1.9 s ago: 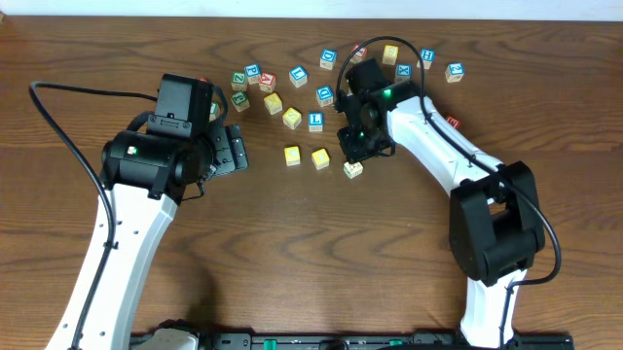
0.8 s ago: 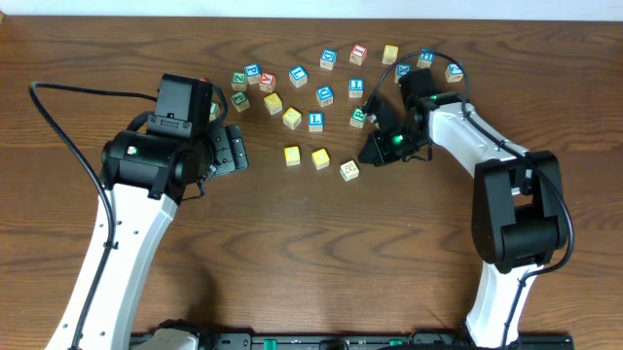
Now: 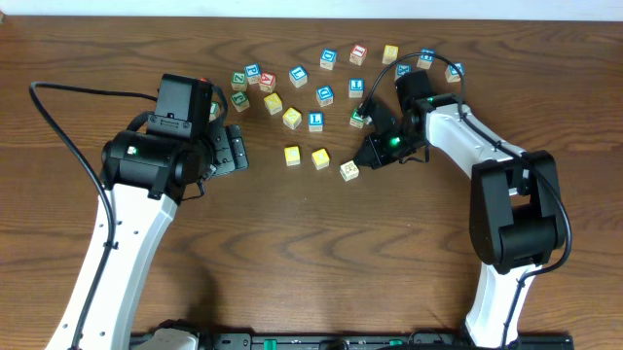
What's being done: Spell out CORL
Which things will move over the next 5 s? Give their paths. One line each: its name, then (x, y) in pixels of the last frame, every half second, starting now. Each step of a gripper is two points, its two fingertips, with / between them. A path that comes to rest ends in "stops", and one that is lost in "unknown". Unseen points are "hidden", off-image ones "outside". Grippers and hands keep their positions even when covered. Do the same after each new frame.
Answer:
robot's left gripper: (187, 160)/(235, 147) (187, 160)/(235, 147) (187, 160)/(235, 147) (187, 160)/(235, 147) (187, 159)/(235, 146) (153, 157)/(203, 141) (124, 169)/(173, 148) stops
robot's right gripper: (355, 161)/(355, 161) (351, 163)/(351, 163) (353, 163)/(353, 163) (367, 165)/(367, 165) (359, 122)/(373, 117) (309, 94)/(330, 88) (308, 104)/(324, 103) (308, 113)/(322, 112) (306, 113)/(326, 111) (310, 120)/(321, 119) (314, 120)/(322, 119)

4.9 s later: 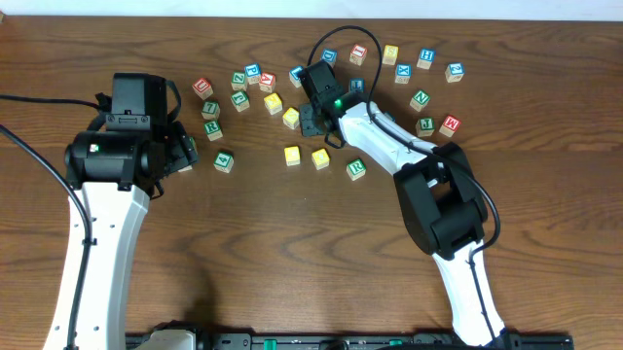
robot's right gripper: (312, 120)/(321, 119) (329, 106)/(339, 105) (364, 137)/(374, 136) (373, 150)/(383, 149) (371, 154)/(382, 154) (368, 148)/(380, 147) (366, 147)/(377, 147) (359, 149)/(376, 150) (372, 145)/(378, 145) (367, 174)/(367, 174) (360, 174)/(360, 174)

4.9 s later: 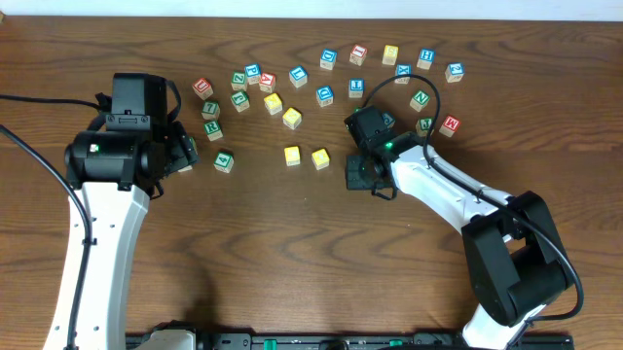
robot's left gripper: (124, 169)/(173, 148) (124, 169)/(173, 148) (124, 169)/(173, 148) (122, 160)/(175, 137) (162, 153)/(207, 129) (230, 154)/(231, 154) (252, 158)/(253, 158) (267, 158)/(269, 158) (272, 160)/(274, 160) (283, 156)/(285, 156) (293, 156)/(294, 156)
robot's right gripper: (361, 177)/(361, 177) (354, 166)/(354, 166) (353, 165)/(353, 165) (380, 137)/(380, 137) (393, 143)/(394, 143) (393, 148)/(394, 148) (392, 157)/(393, 157) (391, 155)/(392, 156) (390, 155)/(391, 156) (388, 156)/(389, 156) (384, 155)/(386, 155)

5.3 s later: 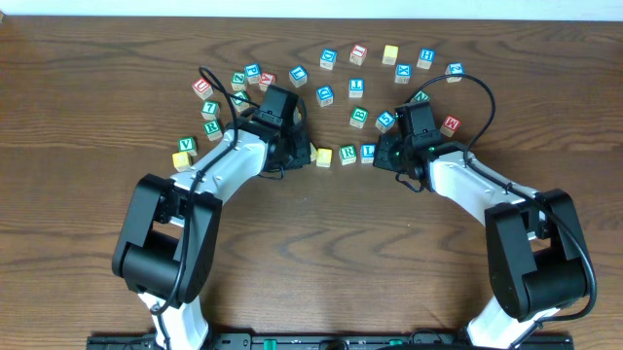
yellow letter block: (309, 153) (311, 151) (312, 151) (313, 151) (313, 151) (313, 151) (313, 151) (313, 151) (312, 154) (308, 162) (308, 169)
robot's left gripper: (300, 157)/(301, 157) (308, 158)/(309, 158) (305, 160)/(306, 160) (303, 162)/(304, 162) (303, 162)/(305, 161) (292, 159)/(294, 159) (259, 158)/(261, 157) (234, 154)/(236, 154) stops
robot's right gripper: (381, 152)/(382, 152) (373, 154)/(375, 155) (373, 153)/(375, 154) (371, 146)/(374, 147) (366, 146)/(369, 146) (365, 131)/(370, 132) (329, 114)/(333, 114) (312, 131)/(316, 131) (315, 139)/(316, 139) (308, 147)/(308, 147) (312, 156)/(312, 156)

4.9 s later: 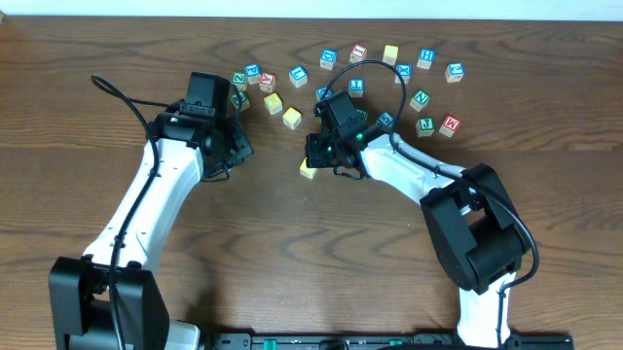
robot's left gripper: (233, 155)/(234, 154) (233, 155)/(234, 154) (198, 154)/(200, 153) (154, 164)/(155, 162) (151, 168)/(152, 167) (151, 169)/(152, 168) (151, 170)/(152, 169) (151, 170)/(152, 169) (161, 165)/(162, 164) (188, 152)/(189, 152) (224, 153)/(225, 152)
robot's right gripper: (311, 155)/(311, 155) (311, 167)/(311, 167) (303, 145)/(303, 145) (284, 176)/(285, 176) (294, 190)/(295, 189) (298, 181)/(299, 180) (299, 176)/(300, 176) (302, 167)/(303, 166) (305, 161)/(306, 160) (309, 138)/(310, 138) (325, 133)/(325, 133)

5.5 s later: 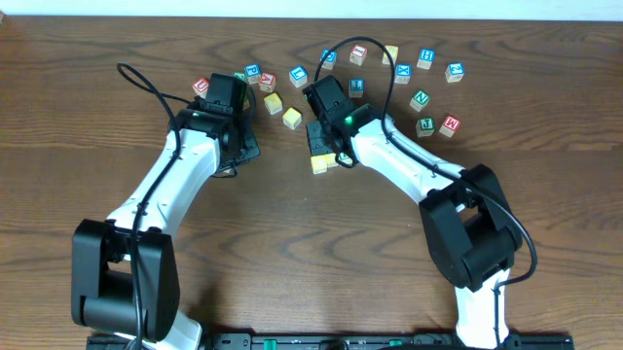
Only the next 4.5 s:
robot's right gripper: (326, 137)/(326, 137) (326, 146)/(326, 146) (327, 147)/(327, 147) (328, 144)/(328, 144) (338, 137)/(338, 137) (340, 141)/(340, 141) (341, 142)/(341, 142) (340, 140)/(340, 140) (353, 134)/(354, 134) (354, 137)/(355, 137)

